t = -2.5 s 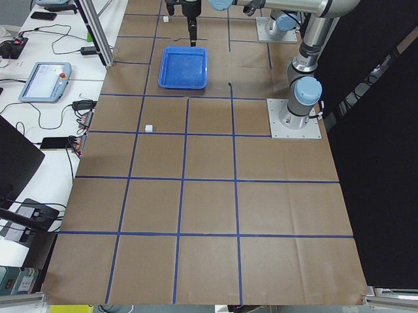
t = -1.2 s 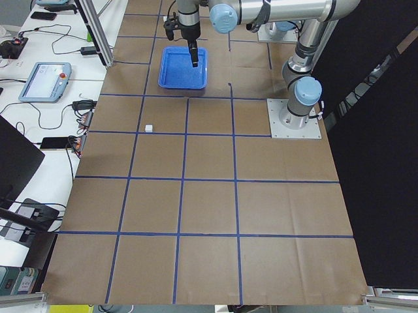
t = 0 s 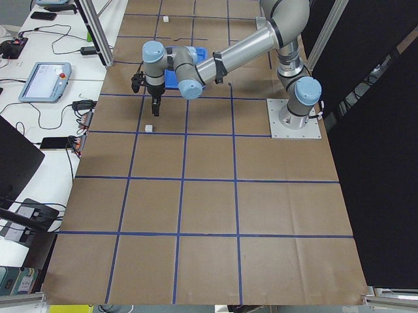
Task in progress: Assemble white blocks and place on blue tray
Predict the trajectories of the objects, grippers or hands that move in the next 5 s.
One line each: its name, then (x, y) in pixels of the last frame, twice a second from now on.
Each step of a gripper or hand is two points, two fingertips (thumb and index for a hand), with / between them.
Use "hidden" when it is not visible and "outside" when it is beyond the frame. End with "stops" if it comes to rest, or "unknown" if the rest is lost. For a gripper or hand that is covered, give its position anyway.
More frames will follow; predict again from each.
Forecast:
white block: (149, 128) (149, 128) (149, 128) (151, 122) (157, 105) (168, 77) (177, 68) (181, 68) (185, 68) stops
white block: (166, 19) (166, 19) (166, 19) (166, 19) (166, 19) hidden hidden hidden (164, 12) (166, 9) (170, 4)
robot's left gripper: (157, 115)/(159, 101) (145, 128)/(148, 114) (148, 132)/(151, 120) (151, 128)/(152, 123) (155, 109)/(158, 104) (166, 79)/(171, 75) (177, 70)/(182, 69) (181, 68)/(187, 67) (184, 71)/(190, 71) (180, 69)/(192, 68) (177, 56)/(193, 56)
robot's right gripper: outside outside outside (176, 9)/(163, 10) (175, 17)/(163, 18) (174, 19)/(161, 20) (173, 20)/(162, 20) (170, 21)/(164, 21) (169, 19)/(164, 19) (169, 10)/(164, 10) (177, 6)/(172, 6)

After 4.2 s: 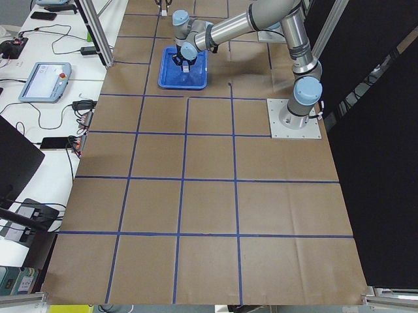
white block: (164, 12) (168, 7) (172, 7) (176, 17) (179, 30) (182, 44) (184, 59) (185, 65) stops
black phone: (55, 143) (55, 143) (55, 143) (55, 143) (55, 143) (55, 143) (55, 143) (40, 132) (14, 113) hidden hidden
human hand: outside outside outside outside outside outside (47, 151)/(41, 135) (35, 140)/(29, 126) (16, 123)/(9, 111) outside outside
robot's left gripper: (184, 71)/(189, 70) (178, 65)/(192, 64) (178, 49)/(194, 47) (184, 45)/(200, 38) (189, 48)/(199, 38) (193, 48)/(194, 35) (192, 48)/(191, 35) (193, 49)/(191, 35) (192, 47)/(191, 33) (195, 45)/(194, 30) (198, 44)/(197, 30)
robot's right gripper: (168, 15)/(163, 15) (171, 8)/(166, 8) (181, 7)/(175, 7) (181, 24)/(176, 24) (184, 46)/(179, 45) (189, 63)/(184, 62) (190, 67)/(184, 66) stops

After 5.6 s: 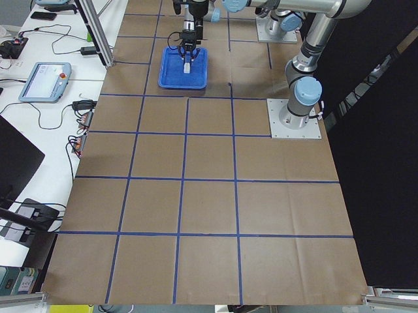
robot's right gripper: (191, 67)/(185, 66) (191, 67)/(186, 66) (191, 67)/(186, 66) (191, 67)/(186, 67) (191, 67)/(186, 67) (192, 67)/(186, 67) (193, 68)/(185, 67) (194, 64)/(180, 62) (191, 51)/(177, 49) (192, 30)/(181, 28) (196, 13)/(190, 7)

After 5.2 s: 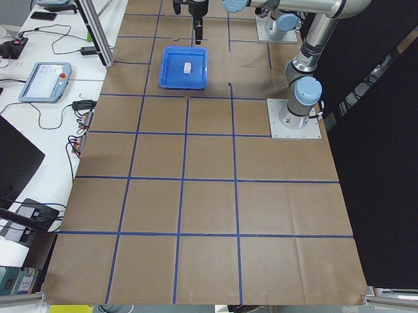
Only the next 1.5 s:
robot's right gripper: (198, 6)/outside outside stops

